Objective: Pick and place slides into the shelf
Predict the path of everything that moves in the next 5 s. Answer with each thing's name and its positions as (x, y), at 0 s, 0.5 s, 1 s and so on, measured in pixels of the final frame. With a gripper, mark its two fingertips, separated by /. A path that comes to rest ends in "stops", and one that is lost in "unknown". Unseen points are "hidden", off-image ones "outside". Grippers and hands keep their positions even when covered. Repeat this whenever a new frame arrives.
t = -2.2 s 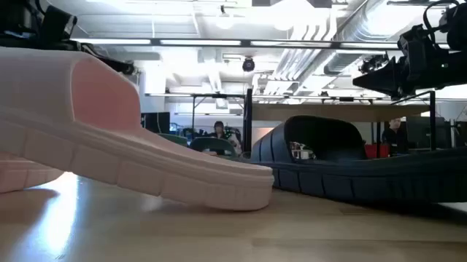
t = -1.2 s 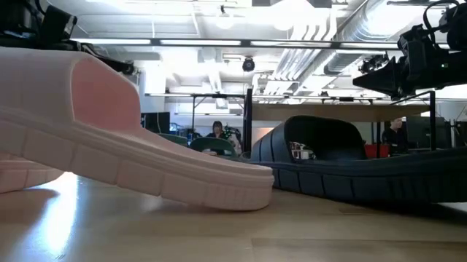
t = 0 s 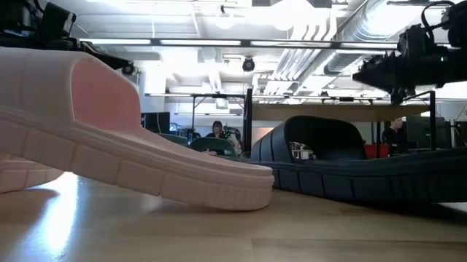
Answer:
black slide sandal: (363, 163) (363, 163) (363, 163) (363, 163) (363, 163) (363, 163) (363, 163) (363, 163) (362, 156) (361, 143) (363, 109)
robot's right gripper: (354, 76)/(354, 76) (371, 12)/(371, 12) outside outside (305, 55)/(305, 55) (275, 78)/(275, 78) (306, 98)/(296, 96) (326, 88)/(305, 86) (321, 142)/(307, 129) (308, 135)/(306, 132) (315, 109)/(315, 109)

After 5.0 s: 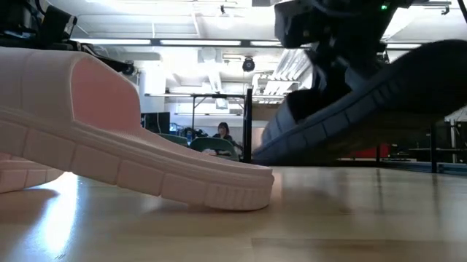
black slide sandal: (363, 109) (366, 115) (384, 149) (405, 156) (423, 154) (422, 153) (416, 157) stops
robot's right gripper: (315, 109)/(315, 109) (331, 97)/(331, 97) (369, 128)/(369, 128) (399, 138)/(399, 138) (413, 145)/(413, 145) (422, 145)/(422, 145) (414, 150)/(416, 137) (395, 131)/(400, 118) (354, 96)/(356, 96) (398, 120)/(400, 120) (406, 139)/(409, 134)

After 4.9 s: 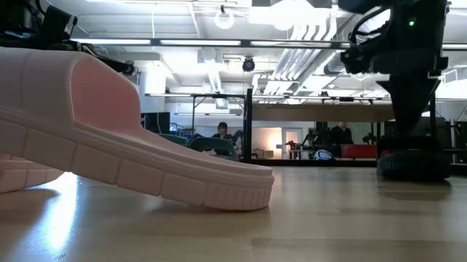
black slide sandal: (414, 159) (414, 159) (418, 157) (405, 136) (404, 149) (408, 155) (401, 157) (397, 157) (393, 157) (389, 156) (388, 156)
robot's right gripper: (403, 134)/(407, 130) (421, 161)/(419, 148) (431, 162)/(430, 158) (411, 135)/(411, 134) (411, 158)/(410, 158) (405, 159)/(405, 159) (398, 163)/(398, 163) (398, 162)/(398, 162) (398, 164)/(398, 164) (409, 167)/(408, 163) (423, 170)/(421, 157)

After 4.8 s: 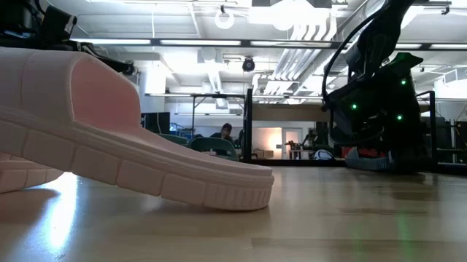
robot's left gripper: (130, 62)/(130, 62) (130, 62)/(130, 62) (130, 62)/(130, 62) (130, 61)/(130, 61) (130, 61)/(130, 61) (130, 61)/(130, 61) (119, 31)/(119, 31) (111, 9)/(111, 9) (82, 61)/(82, 61) outside outside
robot's right gripper: (417, 171)/(414, 161) (424, 170)/(422, 155) (385, 154)/(384, 141) (375, 171)/(375, 171) (395, 166)/(395, 166) (393, 165)/(393, 165) (372, 163)/(372, 163) (319, 135)/(319, 135) (319, 134)/(319, 134) (323, 135)/(323, 135) (318, 133)/(318, 133)

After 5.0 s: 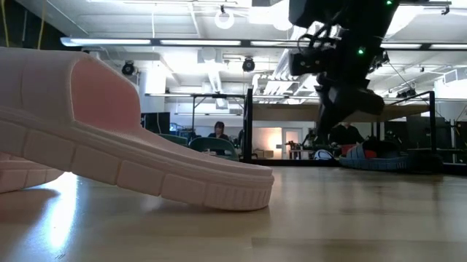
black slide sandal: hidden hidden hidden hidden hidden hidden (33, 9) (74, 6) (128, 11) (162, 18) (143, 10)
pink slide sandal: (113, 137) (113, 137) (113, 137) (113, 137) (116, 131) (118, 127) stops
robot's left gripper: outside outside outside outside outside outside outside outside (173, 7)/outside (185, 27)/(182, 19) (179, 20)/(177, 12)
robot's right gripper: (318, 133)/(318, 133) (299, 121)/(299, 121) (298, 124)/(298, 124) (298, 125)/(298, 125) (297, 124)/(297, 124) (294, 124)/(294, 124) (287, 110)/(287, 110) (297, 52)/(297, 52) (290, 18)/(290, 18) outside (243, 18)/(237, 4)

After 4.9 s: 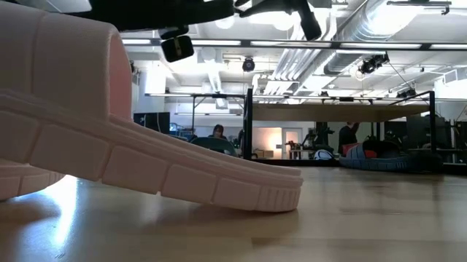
black slide sandal: (144, 10) (135, 7) (131, 4) (131, 4) (150, 12) (178, 38) (207, 65) (273, 109) (348, 127) (356, 134) (353, 145)
robot's left gripper: (183, 20)/(180, 12) (178, 18)/(175, 10) (178, 14)/(175, 5) (178, 13)/(176, 4) (185, 19)/(180, 5) (207, 32)/(195, 5) (214, 17)/outside (219, 3)/outside (219, 4)/outside (221, 5)/outside (221, 11)/outside
robot's right gripper: (242, 16)/(238, 8) (240, 11)/outside (229, 20)/outside (217, 21)/(210, 2) (216, 19)/(215, 15) (222, 30)/(220, 26) (252, 62)/(251, 59) (328, 93)/(325, 90) (404, 98)/(401, 95) (405, 108)/(403, 107) (379, 146)/(378, 144)

